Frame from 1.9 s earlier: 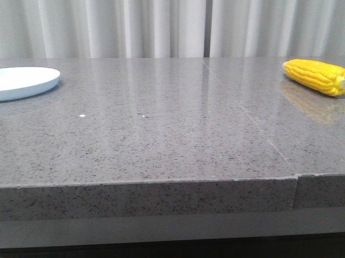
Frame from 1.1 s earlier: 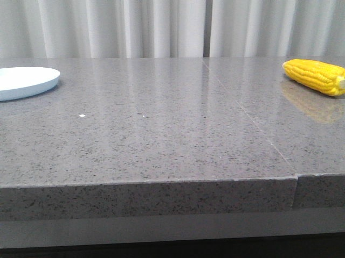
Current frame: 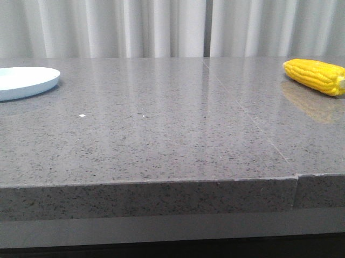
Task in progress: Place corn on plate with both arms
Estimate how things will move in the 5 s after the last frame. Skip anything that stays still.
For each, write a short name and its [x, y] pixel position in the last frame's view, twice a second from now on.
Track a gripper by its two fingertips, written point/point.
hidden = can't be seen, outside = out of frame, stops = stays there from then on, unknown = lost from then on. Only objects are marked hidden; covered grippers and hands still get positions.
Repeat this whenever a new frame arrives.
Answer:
light blue plate: [18, 84] [18, 84] [18, 84] [18, 84] [18, 84] [18, 84] [18, 84] [19, 84] [21, 74] [35, 46] [92, 43]
robot's left gripper: outside outside outside outside outside outside outside outside outside outside [60, 11]/[61, 11]

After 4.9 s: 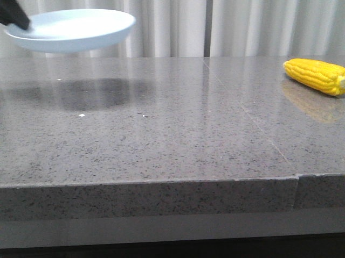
light blue plate: [71, 31] [153, 77] [159, 95] stops
yellow corn cob: [316, 77] [316, 77] [316, 77] [316, 77] [316, 77] [316, 77] [316, 77] [316, 77] [316, 77] [316, 77] [313, 60]
robot's left gripper: outside [117, 42]/[118, 42] [126, 62]/[127, 61] [113, 34]/[131, 27] outside outside outside stops
robot's right gripper: outside outside outside outside outside outside outside outside outside [316, 48]/outside [296, 74]/[329, 72]

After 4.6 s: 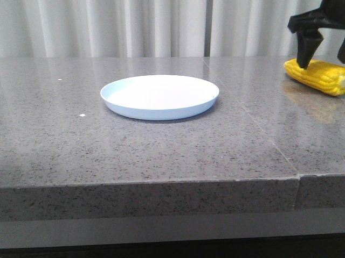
yellow corn cob: [316, 77] [312, 54] [309, 30] [286, 18] [193, 44] [162, 64] [166, 81] [168, 87] stops
robot's right gripper: [308, 57]/[344, 55] [295, 75]/[327, 73] [303, 62]/[326, 61] [267, 1]/[291, 4] [147, 23]/[174, 32] [147, 64]/[170, 73] [155, 68]/[184, 79] [171, 13]/[204, 20] outside outside outside

